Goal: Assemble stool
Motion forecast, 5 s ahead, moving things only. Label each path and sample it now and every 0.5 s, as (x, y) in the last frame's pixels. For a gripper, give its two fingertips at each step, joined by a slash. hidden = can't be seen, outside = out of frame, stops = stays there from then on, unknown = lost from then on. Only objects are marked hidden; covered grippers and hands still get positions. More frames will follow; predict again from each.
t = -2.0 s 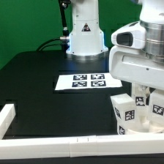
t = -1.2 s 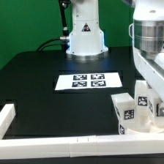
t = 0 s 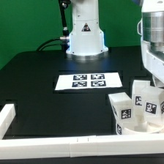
white stool leg: (153, 107) (153, 108) (153, 108) (152, 109) (152, 109) (152, 109) (152, 109) (150, 110) (150, 110) (153, 111) (153, 112)
white stool leg: (122, 111) (122, 111) (122, 111) (122, 111) (122, 111) (122, 111) (122, 110) (122, 108) stops
white stool leg: (140, 100) (140, 100) (140, 100) (140, 100) (140, 100) (140, 100) (143, 100) (150, 99) (151, 99) (153, 100) (153, 100)
gripper: (161, 97)/outside (155, 89)/outside (146, 87)/outside (142, 82)/outside (141, 88)/outside (148, 101)/(158, 91) (149, 101)/(155, 95) (145, 100)/(155, 96) (141, 98)/(158, 98) (146, 99)/outside (150, 98)/outside

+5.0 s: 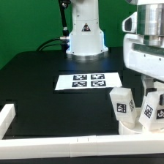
white stool leg: (123, 107) (123, 107) (119, 108) (119, 108) (119, 108) (119, 108) (119, 108) (119, 108) (119, 108) (119, 107) (121, 108)
white stool leg: (153, 100) (152, 100) (146, 99) (146, 99) (146, 99) (146, 99) (146, 99) (146, 99) (146, 99) (147, 99) (148, 100)
round white stool seat: (142, 127) (142, 127) (139, 127) (139, 127) (139, 127) (139, 127) (139, 127) (139, 127) (139, 127) (139, 127) (141, 128)
gripper: (150, 98)/outside (158, 97)/(163, 103) outside (163, 87)/outside (155, 85)/outside (149, 88)/outside (149, 94)/outside (150, 98)/outside (147, 112)/outside (148, 109)/(161, 105) (143, 108)/(162, 109)

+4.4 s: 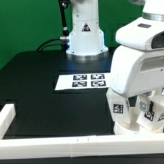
white stool leg: (153, 113) (151, 113) (149, 113) (148, 113) (149, 112) (146, 109) (143, 107) stops
white stool leg: (119, 107) (121, 107) (122, 108) (123, 108) (123, 108) (122, 103) (121, 100) stops
white stool leg: (146, 99) (148, 100) (150, 100) (152, 100) (154, 100) (155, 99) (156, 97) stops
round white stool seat: (138, 127) (140, 128) (142, 128) (143, 128) (143, 128) (141, 123) (140, 120) stops
gripper: (149, 109)/(161, 105) (143, 108)/(162, 109) (145, 107)/(163, 110) (145, 105)/(157, 110) (154, 105)/(156, 110) (159, 105)/(154, 110) (156, 94)/(157, 101) (149, 90)/outside (133, 84)/outside (121, 93)/(157, 89) (119, 96)/(155, 93)

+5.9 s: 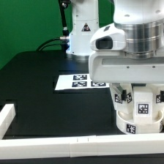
white stool leg: (143, 106) (142, 106) (142, 107) (147, 108) (153, 108) stops
white stool leg: (121, 99) (121, 98) (121, 98) (122, 99) (121, 102) stops
white stool leg: (156, 97) (157, 97) (156, 98) (155, 97) (148, 94) (147, 94) stops
gripper: (127, 100)/(160, 100) (134, 101)/(152, 101) (139, 100)/(152, 105) (147, 100)/(152, 108) (158, 100)/(155, 107) (154, 87)/outside (147, 87)/outside (145, 91)/outside (149, 94)/outside (150, 102)/outside (150, 108)/(163, 97)

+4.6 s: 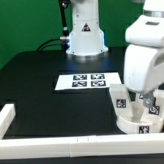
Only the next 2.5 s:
white stool leg: (155, 108) (154, 108) (150, 109) (143, 110) (132, 112) (125, 113)
white stool leg: (121, 102) (121, 102) (121, 101) (125, 100) (133, 100) (139, 100)
white stool leg: (147, 94) (147, 94) (150, 95) (154, 98) (159, 106) (160, 110)
round white stool seat: (140, 120) (140, 120) (139, 120) (141, 122) (142, 126) (142, 129)
gripper: (152, 106)/outside (151, 107)/(161, 98) (140, 106)/(156, 104) (136, 104)/(154, 105) (125, 105)/(139, 110) (122, 104)/(131, 110)

